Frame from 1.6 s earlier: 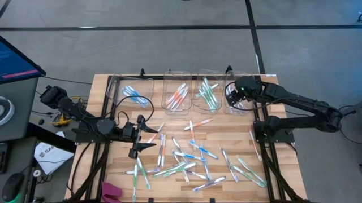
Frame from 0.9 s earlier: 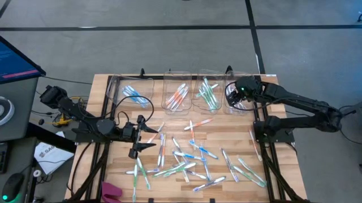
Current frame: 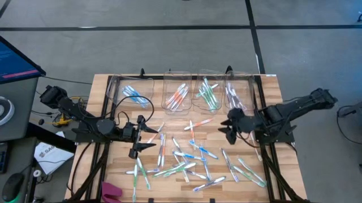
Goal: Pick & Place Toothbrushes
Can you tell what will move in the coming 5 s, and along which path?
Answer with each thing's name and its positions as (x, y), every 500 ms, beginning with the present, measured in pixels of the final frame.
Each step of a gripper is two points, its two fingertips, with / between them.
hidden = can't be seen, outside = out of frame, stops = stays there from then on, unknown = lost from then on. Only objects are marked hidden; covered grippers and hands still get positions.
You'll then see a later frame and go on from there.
robot's right gripper: (218, 129)/(221, 123) (219, 136)/(221, 130) (218, 144)/(220, 138) (220, 144)/(223, 139) (225, 150)/(228, 145) (223, 156)/(226, 150) (226, 157)/(228, 154) stops

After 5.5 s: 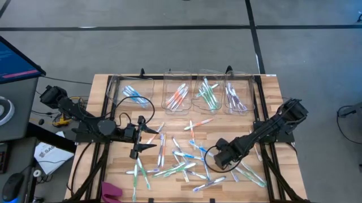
purple and white toothbrush: (230, 165) (233, 162) hidden (244, 104) (244, 95) (242, 95) (239, 97) stops
green and white toothbrush: (249, 176) (255, 169) stops
green and white toothbrush: (252, 171) (258, 165) stops
robot's right gripper: (225, 157)/(228, 152) (226, 154)/(226, 154) (229, 135)/(229, 135) (237, 99)/(237, 99) (238, 83)/(238, 83) (236, 87)/(237, 86) (236, 88)/(243, 84) (235, 90)/(242, 85) (222, 103)/(228, 95) (210, 132)/(215, 124) (205, 142)/(209, 134)

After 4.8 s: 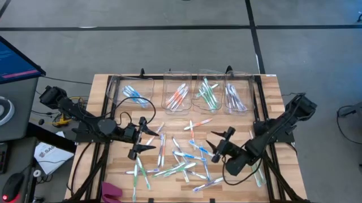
purple and white toothbrush: (142, 171) (142, 171) (142, 171) (142, 171) (142, 171) (142, 170) (143, 167) (145, 162) (149, 156) (155, 147) (163, 144)
green and white toothbrush: (144, 173) (144, 173) (144, 173) (144, 173) (144, 173) (144, 172) (145, 170) (145, 165) (144, 156) stops
robot's left gripper: (159, 136)/(156, 147) (161, 139)/(158, 150) (161, 145)/(160, 155) (151, 160)/(149, 168) (151, 165)/(149, 173) (149, 165)/(148, 172) (148, 167)/(148, 167) (152, 163)/(152, 163) (160, 156)/(160, 157) (169, 147)/(169, 148) (176, 147)/(176, 147)
robot's right gripper: (207, 140)/(211, 132) (205, 142)/(209, 134) (204, 142)/(209, 134) (204, 141)/(208, 133) (203, 142)/(207, 134) (203, 142)/(207, 134) (203, 143)/(207, 135) (202, 142)/(206, 134) (198, 144)/(201, 136) (190, 148)/(192, 138) (186, 147)/(186, 137)

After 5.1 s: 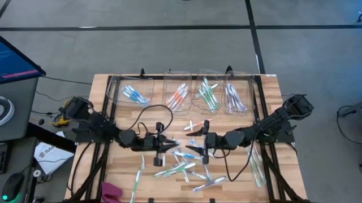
purple and white toothbrush: (165, 143) (168, 145) (170, 146) (173, 149) (179, 148) (217, 133) (226, 117) (236, 101) (240, 95) (241, 95) (242, 96)
robot's left gripper: (179, 144)/(179, 144) (186, 144)/(186, 145) (185, 147)/(185, 147) (185, 147)/(185, 148) (185, 145)/(186, 151) (179, 137)/(182, 145) (174, 136)/(175, 142) (169, 135)/(170, 140) (168, 139)/(169, 144) stops
robot's right gripper: (185, 146)/(186, 135) (173, 155)/(174, 144) (175, 150)/(176, 143) (176, 147)/(176, 146) (182, 146)/(182, 145) (211, 133)/(211, 132) (238, 97)/(238, 96) (242, 92)/(243, 92) (241, 95)/(242, 94) (239, 96)/(242, 94) (242, 97)/(246, 96)

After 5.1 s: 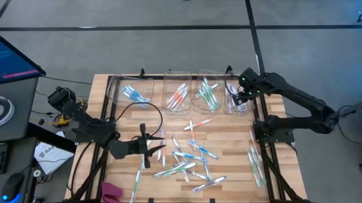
robot's right gripper: (240, 99)/(243, 97) (237, 122)/(240, 120) (245, 139)/(248, 137) (250, 144)/(256, 139) (251, 156)/(259, 151) (249, 166)/(256, 160) (248, 169)/(254, 162) (248, 172)/(254, 166) (248, 171)/(250, 168) (245, 169)/(245, 168) (241, 166)/(241, 166)

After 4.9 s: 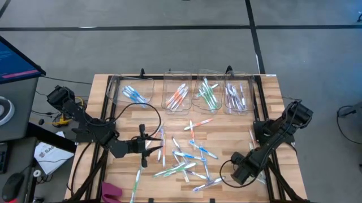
green and white toothbrush: (250, 173) hidden (231, 153) (230, 127) (221, 111) (213, 94) (210, 92) (208, 95) stops
green and white toothbrush: (257, 161) (254, 153) stops
robot's left gripper: (163, 140)/(163, 146) (163, 148)/(163, 154) (163, 148)/(163, 153) (164, 147)/(163, 153) (163, 142)/(163, 148) stops
robot's right gripper: (243, 168)/(244, 168) (235, 160)/(235, 160) (222, 148)/(222, 148) (219, 119)/(220, 119) (210, 88)/(210, 88) (207, 83)/(207, 83) (207, 86)/(207, 86) (207, 91)/(210, 89) (210, 90)/(216, 86) (208, 129)/(211, 121) (200, 149)/(199, 141)

